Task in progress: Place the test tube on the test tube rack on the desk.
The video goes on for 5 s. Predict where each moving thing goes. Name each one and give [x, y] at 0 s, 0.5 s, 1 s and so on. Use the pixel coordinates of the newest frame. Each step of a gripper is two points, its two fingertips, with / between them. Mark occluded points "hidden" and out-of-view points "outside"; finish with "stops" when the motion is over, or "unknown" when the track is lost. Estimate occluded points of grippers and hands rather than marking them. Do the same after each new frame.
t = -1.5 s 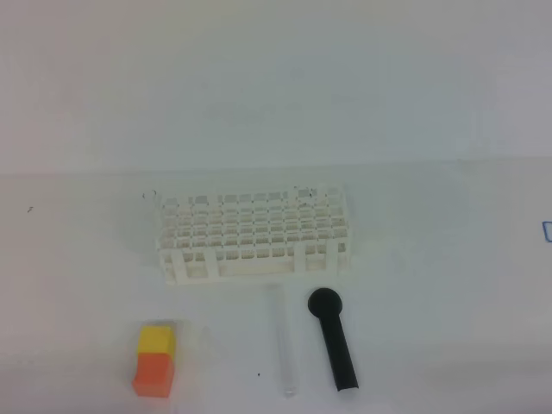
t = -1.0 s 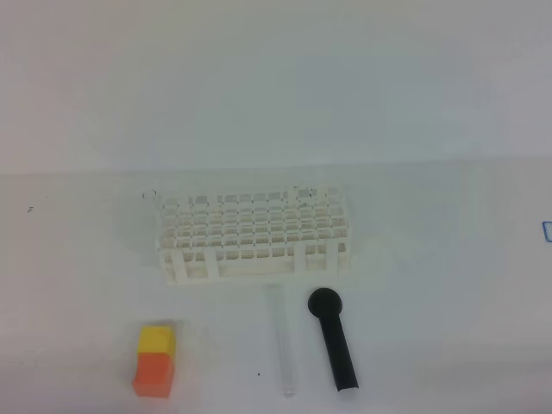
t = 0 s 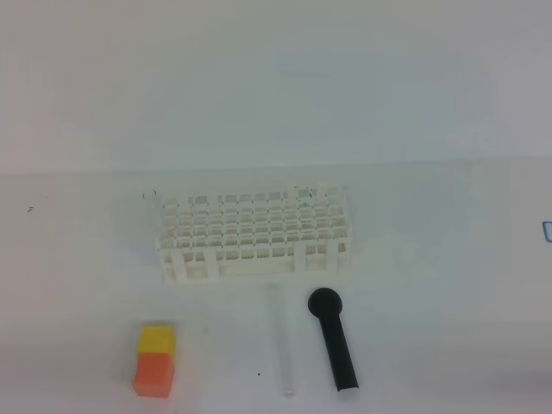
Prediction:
left gripper: outside outside outside [5, 316]/[15, 329] [137, 284]/[144, 298] [257, 302]/[265, 317] [309, 312]/[323, 321] [296, 322]/[315, 328] [258, 362]/[290, 360] [245, 370]/[290, 370] [235, 376]/[296, 381]

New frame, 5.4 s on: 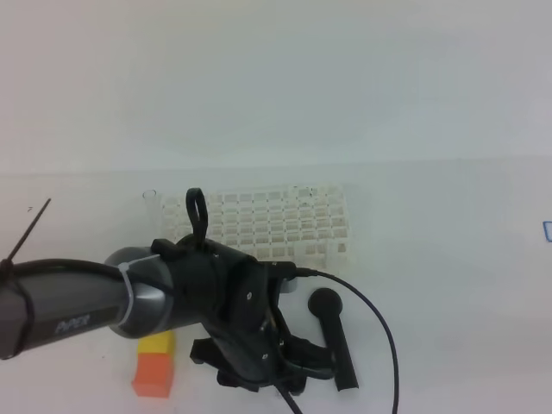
clear glass test tube: [279, 340] [270, 340] [270, 339] [229, 239] [198, 163] [209, 182] [220, 201] [229, 216] [229, 216] [225, 210] [225, 206]
left gripper: [235, 381]/[296, 387] [256, 385]/[281, 386] [258, 386]/[281, 386] [222, 308]/[246, 317] [196, 249]/[220, 265] [208, 262]/[231, 280] [219, 276]/[241, 294] [228, 287]/[249, 306] [228, 286]/[250, 305] stops
right gripper: outside outside outside outside outside outside outside [186, 175]/[209, 134] [184, 157]/[201, 126] [183, 161]/[196, 136] [189, 157]/[198, 137]

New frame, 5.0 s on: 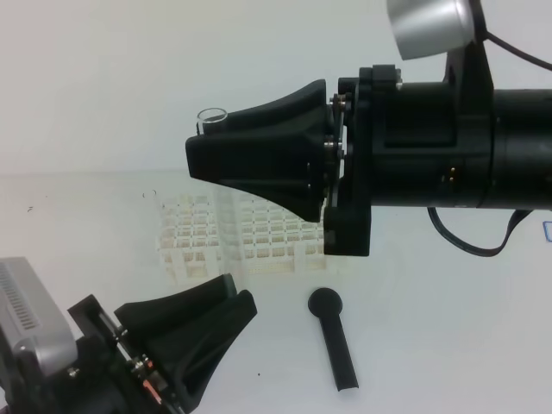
clear glass test tube: [225, 206] [220, 206] [234, 159] [241, 138] [243, 135] [254, 139] [226, 190] [217, 183] [183, 192] [176, 200] [175, 202]
left gripper: [228, 282]/[250, 301] [206, 277]/[241, 298] [138, 341]/[155, 361] [77, 389]/[90, 404] [74, 408]/[88, 412] outside outside outside outside outside outside
right gripper: [189, 157]/[198, 137] [185, 156]/[196, 138] [200, 105]/[215, 87] [206, 83]/[224, 66] [208, 80]/[226, 64] [220, 84]/[239, 69] [196, 143]/[215, 135] [191, 138]/[212, 129] [155, 149]/[174, 140] [150, 159]/[168, 151] [149, 162]/[167, 155]

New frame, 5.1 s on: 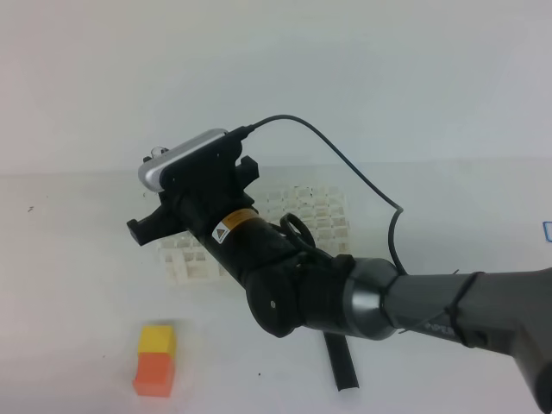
clear glass test tube: [175, 203] [179, 213] [181, 219] [179, 223] [171, 226] stops
right gripper: [148, 163]/[166, 155] [154, 179]/[172, 171] [159, 192]/[177, 184] [159, 201]/[180, 191] [146, 194]/[183, 179] [129, 120]/[165, 102] outside [373, 22]/[384, 0] outside outside outside

